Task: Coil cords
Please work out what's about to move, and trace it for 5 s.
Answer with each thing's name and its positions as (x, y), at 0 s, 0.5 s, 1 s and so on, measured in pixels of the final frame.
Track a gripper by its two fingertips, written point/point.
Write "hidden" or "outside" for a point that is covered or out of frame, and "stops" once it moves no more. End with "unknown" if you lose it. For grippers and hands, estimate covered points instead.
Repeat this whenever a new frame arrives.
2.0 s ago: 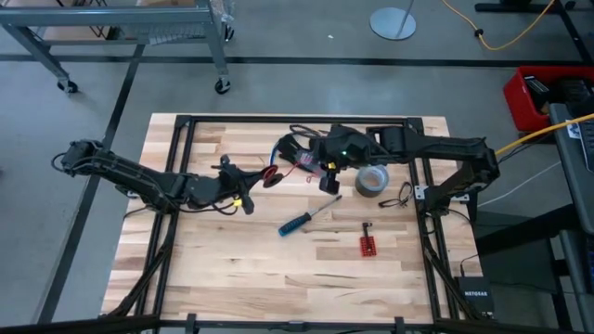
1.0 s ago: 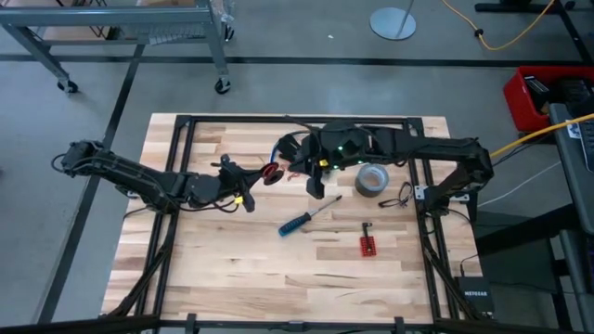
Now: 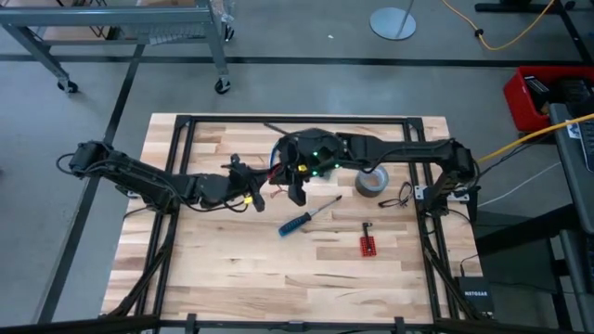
black spool of red wire: (277, 173) (276, 167) (275, 160) (276, 164) (277, 170) (276, 171) (271, 166) (261, 158) (252, 152) stops
robot's left gripper: (274, 171)/(274, 171) (271, 164)/(271, 164) (268, 157)/(268, 157) (268, 163)/(268, 163) (268, 170)/(268, 170) (268, 170)/(268, 170) (263, 165)/(263, 165) (255, 157)/(255, 157) (246, 151)/(246, 151) (240, 149)/(240, 149) (240, 148)/(240, 148)
robot's right gripper: (271, 182)/(271, 182) (271, 189)/(271, 189) (278, 187)/(278, 187) (291, 173)/(291, 173) (296, 163)/(296, 163) (297, 167)/(298, 161) (309, 173)/(312, 162) (290, 183)/(292, 172) (276, 189)/(278, 178) (292, 166)/(295, 155) (329, 150)/(334, 139)

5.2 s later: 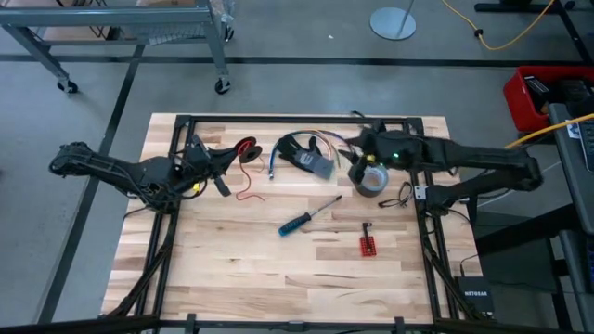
black spool of red wire: (249, 149) (266, 159) (280, 155) (282, 152) (282, 151) (282, 151) (282, 150) (282, 151) (282, 151) (283, 155) (283, 162)
robot's left gripper: (240, 148)/(240, 148) (257, 157)/(257, 157) (273, 157)/(273, 157) (275, 150)/(275, 150) (276, 150)/(276, 150) (275, 149)/(275, 149) (275, 149)/(275, 149) (275, 149)/(275, 149) (275, 150)/(275, 150) (276, 154)/(276, 154) (276, 159)/(276, 159)
robot's right gripper: (338, 151)/(344, 142) (320, 175)/(322, 166) (302, 190)/(302, 182) (286, 190)/(286, 181) (281, 193)/(281, 184) (280, 197)/(280, 188) (279, 193)/(279, 184) (279, 191)/(279, 185) (280, 186)/(280, 185) (291, 173)/(291, 173) (301, 166)/(301, 166)

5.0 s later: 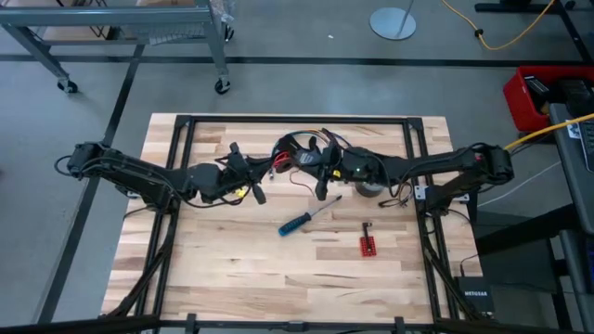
black spool of red wire: (283, 161) (284, 164) (285, 162) (289, 162) (290, 161) (290, 160) (289, 156) (286, 152) (282, 147) (275, 141) (272, 138)
robot's left gripper: (276, 159)/(276, 159) (276, 162)/(276, 162) (277, 159)/(277, 159) (281, 161)/(281, 161) (282, 157)/(282, 157) (282, 157)/(282, 157) (282, 156)/(282, 156) (278, 151)/(278, 151) (276, 149)/(276, 149) (268, 141)/(268, 141) (266, 140)/(266, 140)
robot's right gripper: (300, 166)/(300, 166) (307, 156)/(307, 156) (303, 163)/(303, 163) (293, 170)/(293, 170) (289, 172)/(289, 172) (283, 174)/(283, 174) (274, 177)/(274, 177) (279, 178)/(279, 178) (281, 182)/(283, 177) (281, 184)/(284, 176) (279, 191)/(281, 183)

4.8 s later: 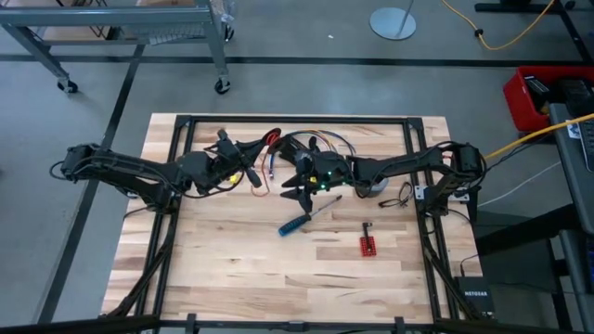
black spool of red wire: (272, 138) (272, 138) (272, 137) (272, 137) (273, 138) (273, 139) (274, 142) (275, 147) (275, 150) stops
robot's left gripper: (266, 140)/(266, 140) (266, 140)/(266, 140) (266, 139)/(266, 139) (266, 139)/(266, 139) (266, 140)/(266, 140) (266, 140)/(266, 140) (267, 143)/(267, 143) (267, 150)/(267, 150) stops
robot's right gripper: (281, 194)/(283, 186) (277, 191)/(278, 182) (276, 190)/(279, 181) (274, 199)/(276, 189) (270, 200)/(272, 190) (270, 197)/(271, 193) (280, 190)/(280, 189) (291, 172)/(291, 172) (300, 153)/(300, 153) (303, 150)/(303, 150) (310, 147)/(310, 147)

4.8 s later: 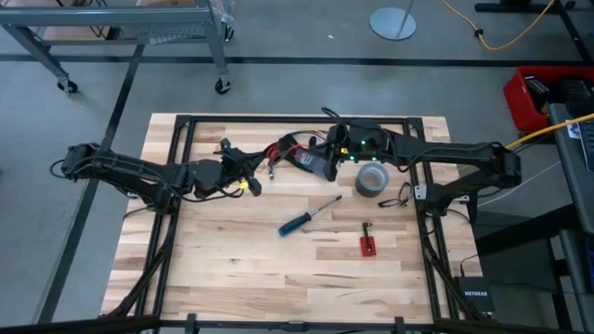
black spool of red wire: (275, 153) (276, 154) (277, 154) (281, 153) (285, 153) (290, 152) (289, 150) (289, 148) (285, 146) stops
robot's left gripper: (266, 154)/(266, 154) (268, 156)/(268, 156) (269, 154)/(269, 154) (280, 159)/(280, 159) (282, 157)/(282, 157) (282, 152)/(282, 152) (282, 152)/(282, 152) (281, 150)/(281, 150) (278, 147)/(278, 147) stops
robot's right gripper: (309, 150)/(309, 150) (306, 144)/(306, 144) (303, 155)/(303, 155) (296, 161)/(296, 161) (285, 176)/(285, 176) (281, 176)/(281, 176) (283, 172)/(284, 170) (285, 177)/(287, 171) (291, 186)/(294, 180) (288, 196)/(288, 191) (287, 198)/(287, 193)

